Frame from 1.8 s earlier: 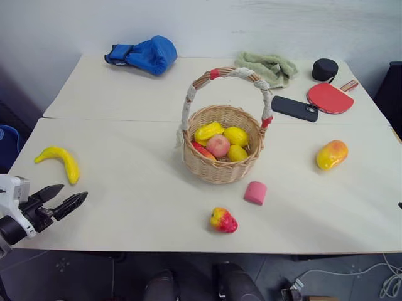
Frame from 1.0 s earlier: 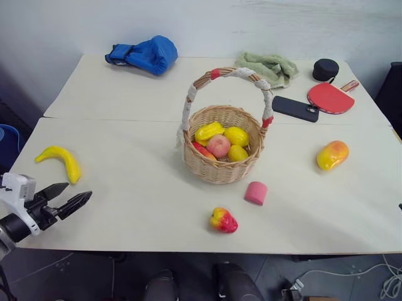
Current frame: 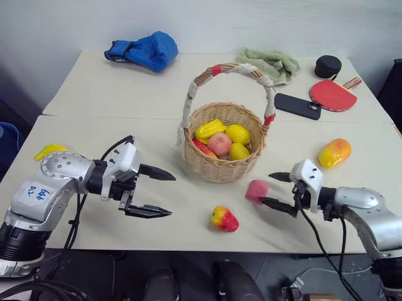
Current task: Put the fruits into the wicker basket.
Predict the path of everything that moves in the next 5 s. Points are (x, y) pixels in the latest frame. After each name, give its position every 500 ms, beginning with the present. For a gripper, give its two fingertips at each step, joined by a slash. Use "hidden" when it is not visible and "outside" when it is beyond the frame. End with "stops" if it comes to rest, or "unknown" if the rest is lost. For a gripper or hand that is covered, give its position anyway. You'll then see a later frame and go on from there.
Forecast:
pink foam block: (256, 193) (258, 186) (346, 192) (364, 202) (365, 206) (369, 209) (371, 210) (371, 210) (371, 210) hidden hidden
yellow banana: (62, 161) (62, 161) (62, 161) (62, 161) (65, 158) (69, 155) (100, 143) (177, 134) (223, 135) (235, 137) (239, 137)
red and yellow pear-shaped fruit: (224, 219) (224, 219) (224, 219) (224, 219) (225, 219) (227, 217) (228, 217) (228, 217) (228, 217) (228, 217) (231, 205)
left gripper: (177, 179)/(173, 213) (177, 173)/(175, 206) (185, 165)/(184, 197) (165, 149)/(175, 174) (132, 146)/(143, 162) (98, 148)/(107, 155) (109, 143)/(115, 147) (174, 136)/(179, 147) (220, 129)/(227, 141) (202, 147)/(200, 166) (186, 160)/(178, 185)
right gripper: (268, 175)/(258, 198) (263, 178)/(253, 193) (346, 188)/(335, 194) (371, 176)/(365, 176) (331, 160)/(325, 174) (279, 144)/(272, 176) (268, 139)/(257, 176) (280, 143)/(265, 177) (290, 146)/(271, 178) (270, 167)/(255, 198) (249, 181)/(238, 207)

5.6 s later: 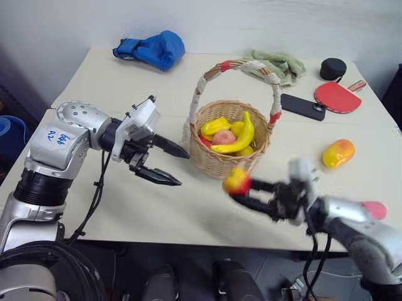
yellow banana: (239, 137) (239, 137) (239, 137) (239, 137) (239, 137) (239, 137) (239, 137) (220, 148) (207, 158) (208, 157) (212, 155)
red and yellow pear-shaped fruit: (237, 182) (224, 133) (208, 134) (202, 134) (201, 134) (201, 134) (201, 134) (185, 141) (176, 145) (179, 142) (183, 147)
yellow-orange mango: (340, 155) (340, 155) (338, 153) (334, 150) (335, 150) (336, 151) (338, 141) (287, 136) (270, 147) (246, 160) (211, 141)
wicker fruit basket with handle: (232, 128) (232, 128) (232, 128) (227, 126) (226, 125) (226, 125) (226, 125) (210, 132) (198, 138) stops
left gripper: (190, 158)/(182, 184) (202, 130)/(200, 157) (220, 120)/(221, 148) (233, 115)/(238, 143) (235, 114)/(241, 142) (235, 113)/(241, 142) (232, 112)/(238, 141) (202, 112)/(209, 138) (179, 112)/(188, 136) (175, 116)/(182, 140) (175, 119)/(181, 143)
right gripper: (240, 181)/(229, 195) (234, 125)/(219, 143) (326, 135)/(297, 144) (348, 138)/(326, 139) (349, 135)/(327, 136) (349, 136)/(324, 139) (346, 135)/(324, 140) (290, 131)/(273, 143) (269, 141)/(254, 157) (244, 152)/(229, 171) (212, 135)/(196, 153)

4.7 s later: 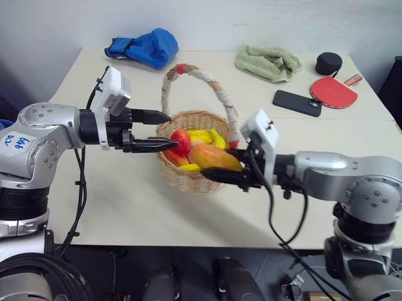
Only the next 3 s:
yellow banana: (208, 156) (215, 154) (217, 147) (217, 144) (254, 143) (290, 142) (324, 143)
red and yellow pear-shaped fruit: (180, 142) (185, 150) (182, 150) (181, 149) (222, 138) (264, 126) (302, 118)
yellow-orange mango: (215, 159) (209, 129) (204, 146) (204, 150) (248, 138) (291, 126) (332, 119)
wicker fruit basket with handle: (198, 137) (199, 137) (201, 136) (201, 139) (245, 132) (290, 126) (330, 122)
left gripper: (173, 119)/(179, 143) (176, 119)/(182, 144) (183, 117)/(189, 142) (190, 115)/(195, 140) (199, 113)/(203, 138) (207, 110)/(210, 136) (214, 108)/(216, 135)
right gripper: (214, 150)/(200, 172) (210, 125)/(193, 140) (231, 131)/(211, 145) (254, 124)/(231, 136) (293, 125)/(276, 140) (332, 127)/(322, 143) (367, 130)/(363, 149)

